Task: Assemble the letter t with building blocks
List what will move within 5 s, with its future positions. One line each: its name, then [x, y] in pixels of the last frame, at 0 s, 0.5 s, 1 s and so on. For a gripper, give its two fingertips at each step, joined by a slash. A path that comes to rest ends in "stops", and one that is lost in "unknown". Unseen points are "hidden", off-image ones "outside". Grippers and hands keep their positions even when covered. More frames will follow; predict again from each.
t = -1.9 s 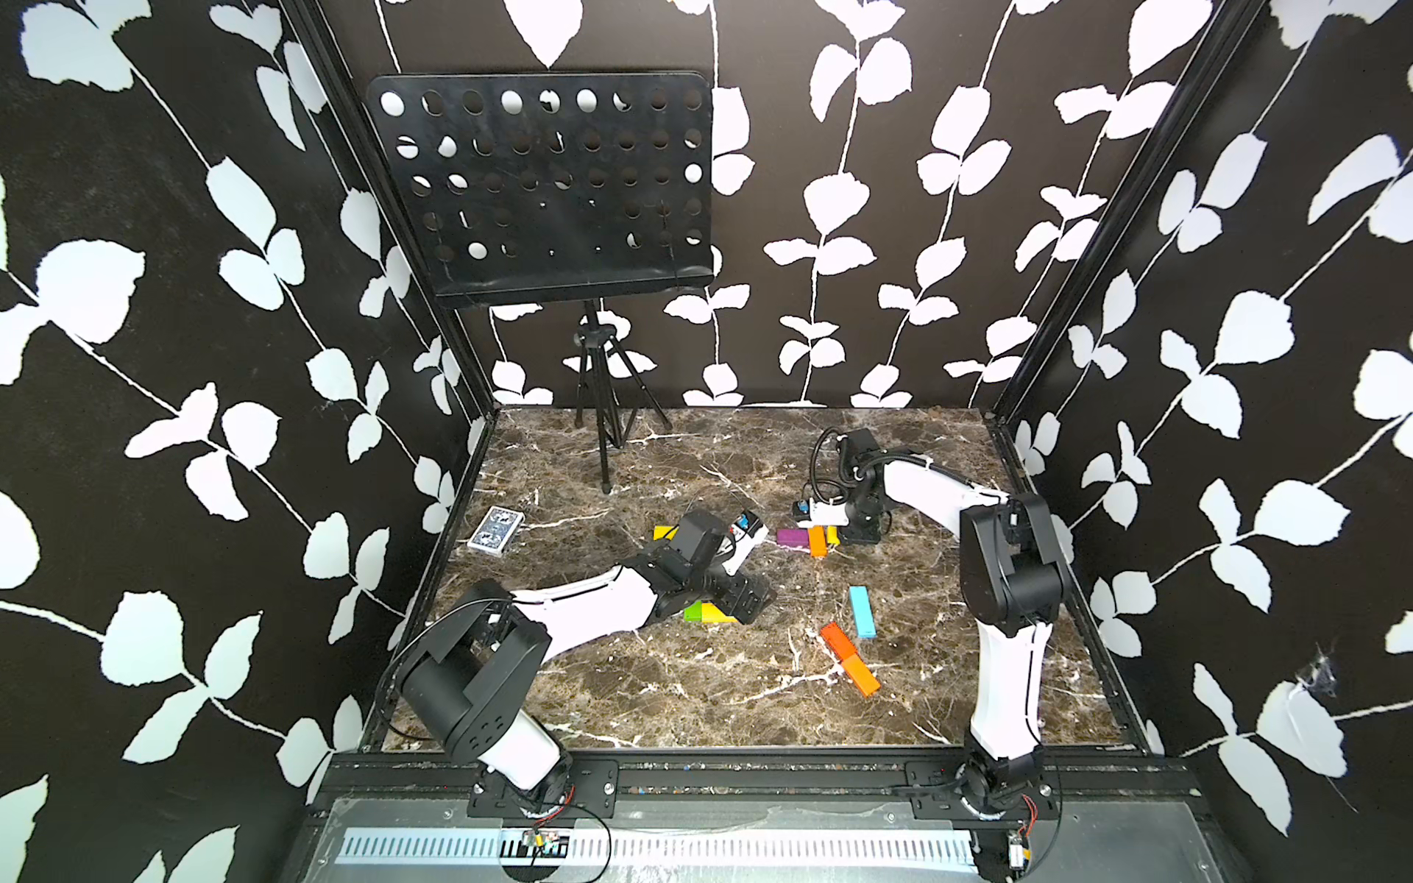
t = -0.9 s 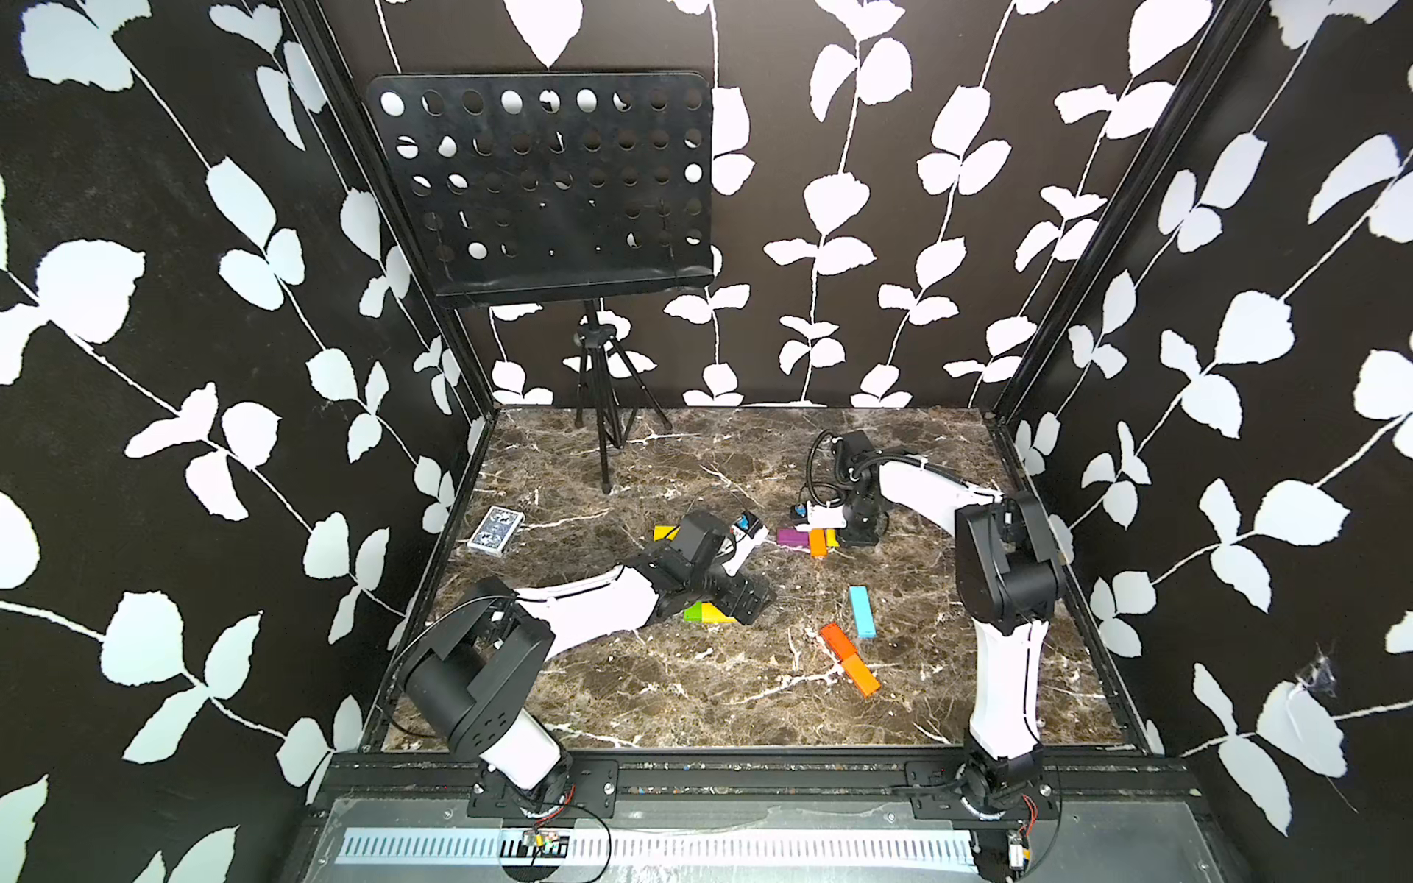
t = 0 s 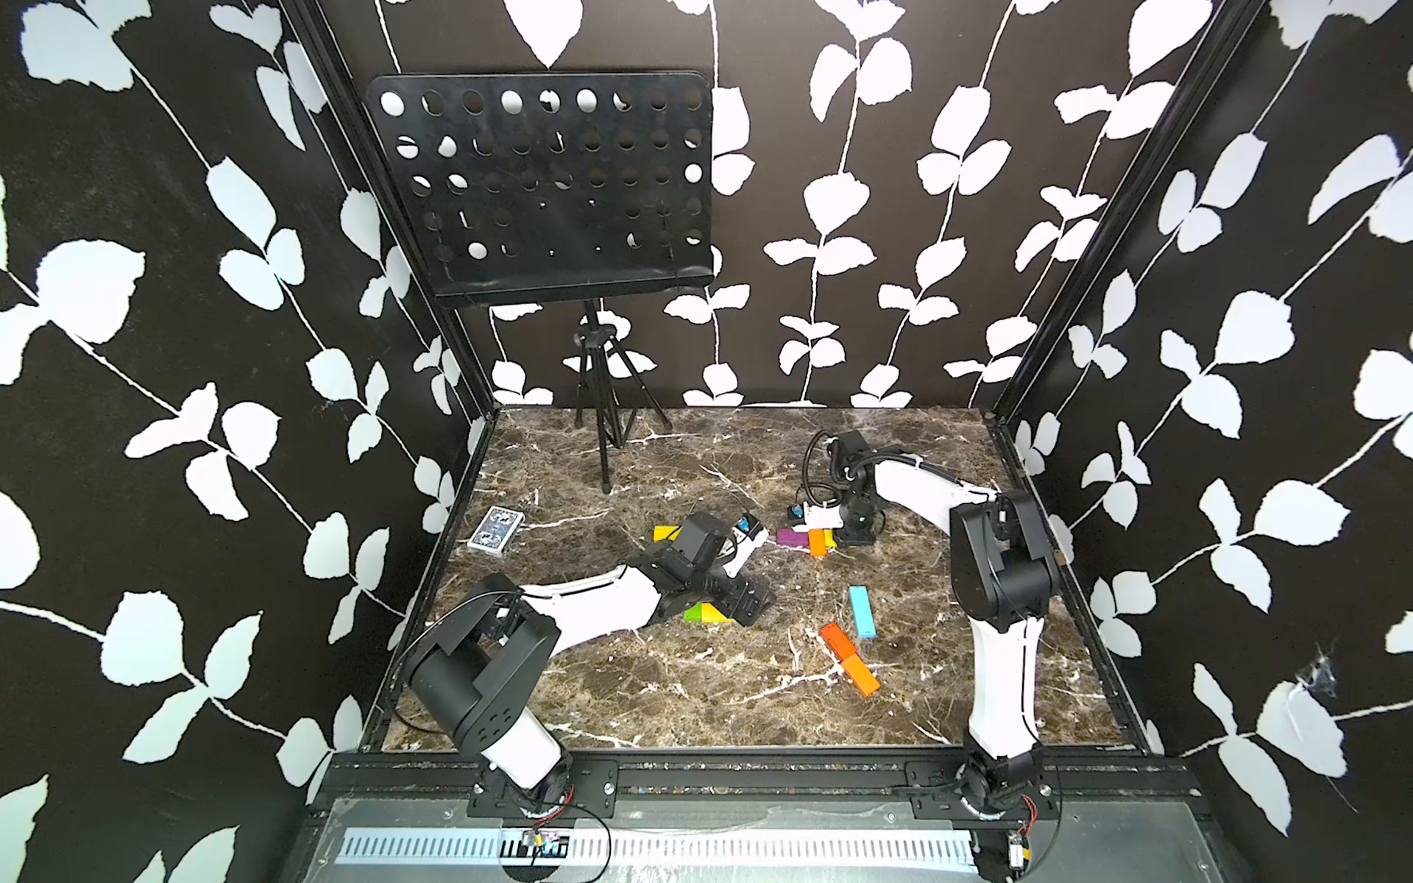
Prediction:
robot's left gripper: [736, 570]/[774, 599] [736, 570]/[774, 599] [737, 570]/[775, 598] [737, 571]/[774, 600] [737, 573]/[774, 601] [736, 574]/[774, 602] [757, 559]/[795, 593] [784, 534]/[825, 574] [808, 555]/[850, 585] [807, 624]/[841, 630] [820, 625]/[848, 623]
robot's right gripper: [836, 545]/[834, 533] [836, 545]/[834, 534] [836, 547]/[834, 533] [835, 549]/[833, 532] [832, 551]/[830, 530] [836, 560]/[834, 514] [850, 498]/[876, 448] [884, 520]/[941, 496] [881, 557]/[938, 548] [878, 611]/[925, 608] [858, 653]/[910, 642]

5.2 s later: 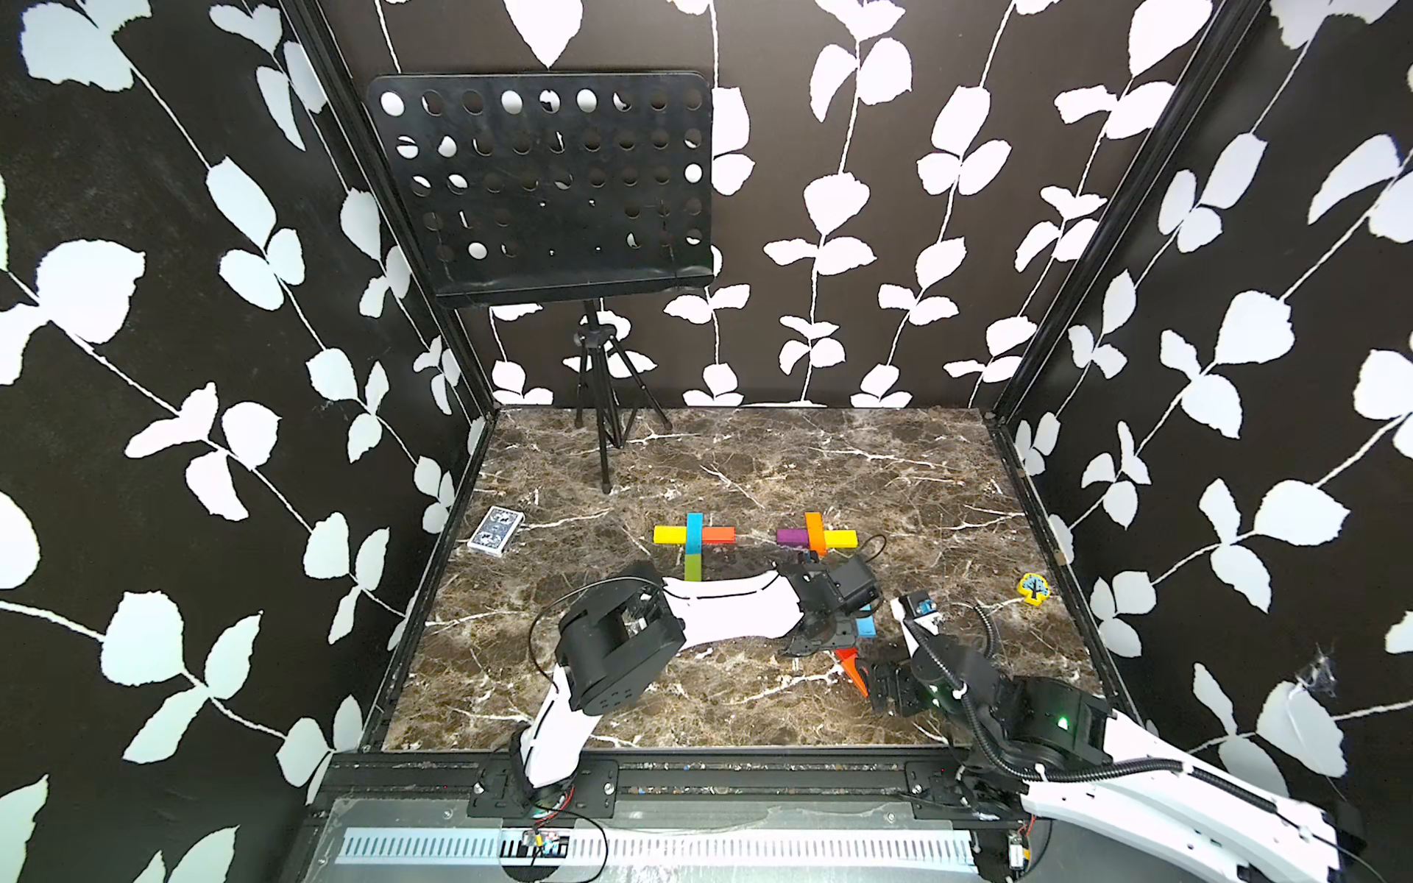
red block: [837, 640] [837, 641] [839, 642] [835, 642] [823, 640] [800, 628] [797, 614] [808, 599] [817, 590] [821, 585] [821, 578]
robot's left gripper: [814, 636]/[840, 633] [822, 638]/[851, 633] [822, 642]/[851, 636] [818, 641]/[843, 638] [813, 635]/[830, 632] [792, 621]/[807, 620] [791, 601]/[805, 602] [803, 590]/[817, 590] [812, 587]/[826, 587] [814, 580]/[829, 580] [813, 572]/[828, 571]
robot's right gripper: [853, 660]/[905, 644] [851, 666]/[903, 644] [854, 666]/[905, 645] [857, 664]/[906, 643] [859, 662]/[908, 642] [850, 671]/[898, 645] [871, 637]/[927, 619] [869, 610]/[921, 605] [871, 591]/[919, 592] stops

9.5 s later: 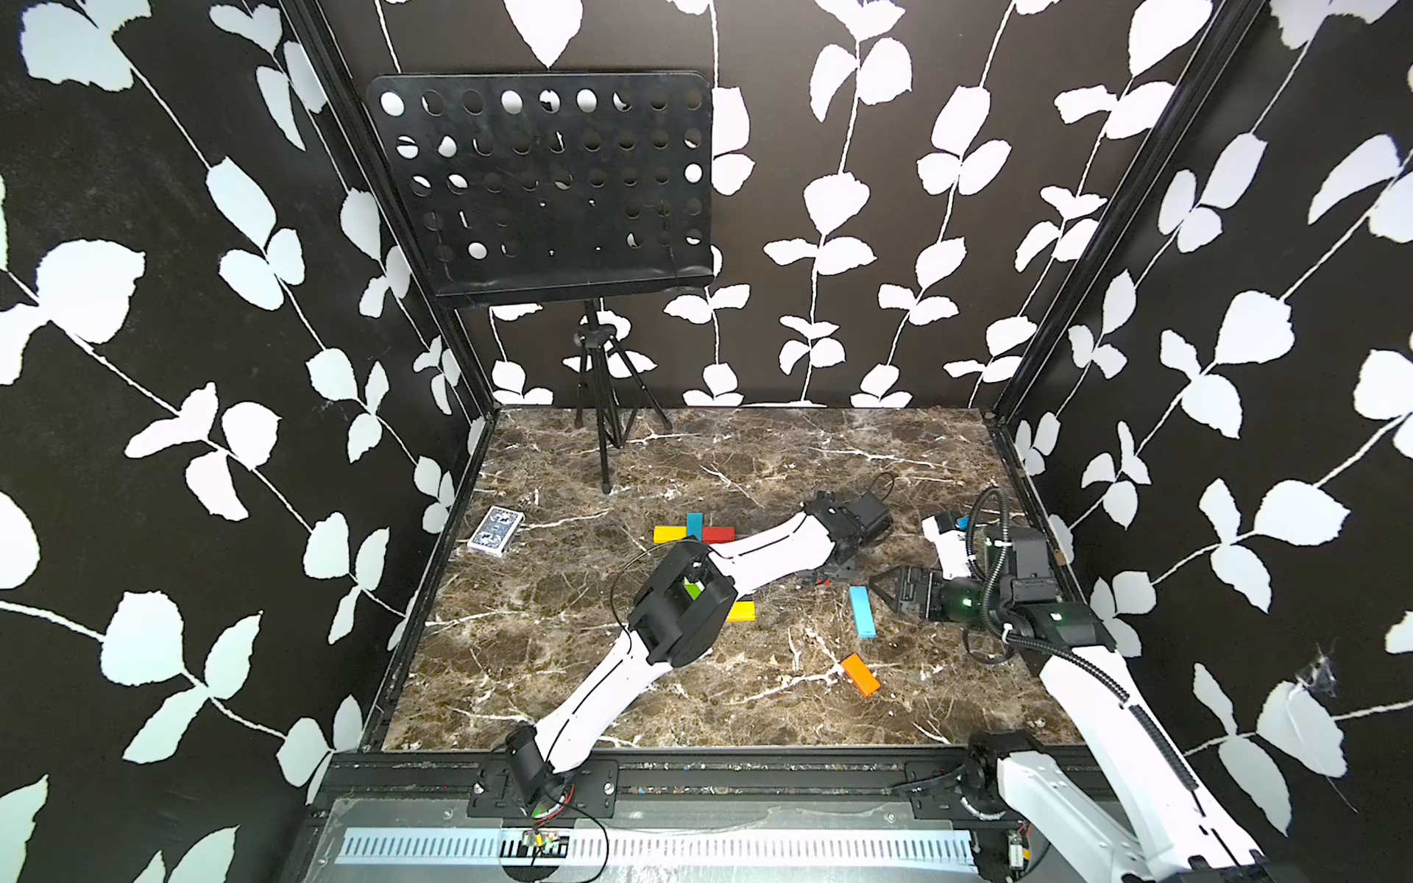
robot's left gripper: [808, 566]/[830, 566] [808, 566]/[831, 567] [808, 567]/[830, 568] [805, 567]/[830, 569] [803, 565]/[829, 566] [790, 559]/[838, 564] [784, 567]/[834, 574] [789, 551]/[845, 565] [736, 582]/[784, 620] [734, 648]/[769, 693] [740, 651]/[773, 696]
robot's right gripper: [868, 581]/[907, 584] [868, 581]/[906, 584] [868, 583]/[905, 585] [867, 583]/[904, 584] [867, 583]/[904, 584] [867, 583]/[904, 584] [868, 583]/[905, 584] [871, 586]/[912, 586] [841, 626]/[880, 619] [835, 663]/[872, 655] [843, 676]/[874, 669]

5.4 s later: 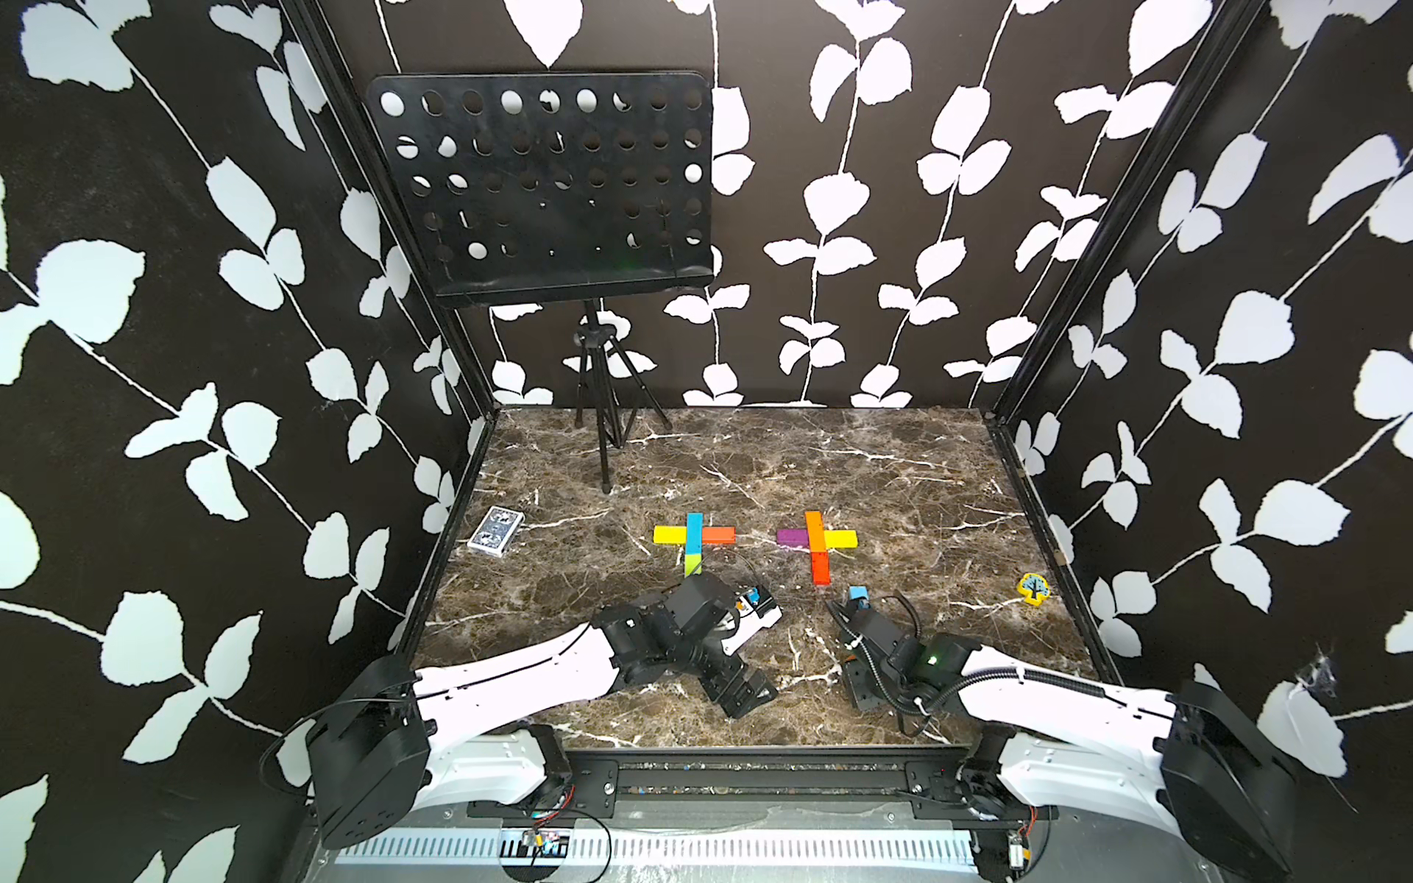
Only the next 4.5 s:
orange block: hidden hidden [837, 642] [833, 632] [829, 618] [828, 609] stops
robot's left gripper: [742, 649]/[775, 694] [741, 647]/[772, 693] [730, 620]/[762, 661] [730, 592]/[764, 625] [723, 583]/[757, 610] stops
robot's right gripper: [842, 680]/[868, 673] [838, 672]/[855, 667] [821, 647]/[836, 645] [818, 623]/[832, 623] [814, 612]/[827, 612] [815, 605]/[828, 605] [815, 602]/[828, 602] stops

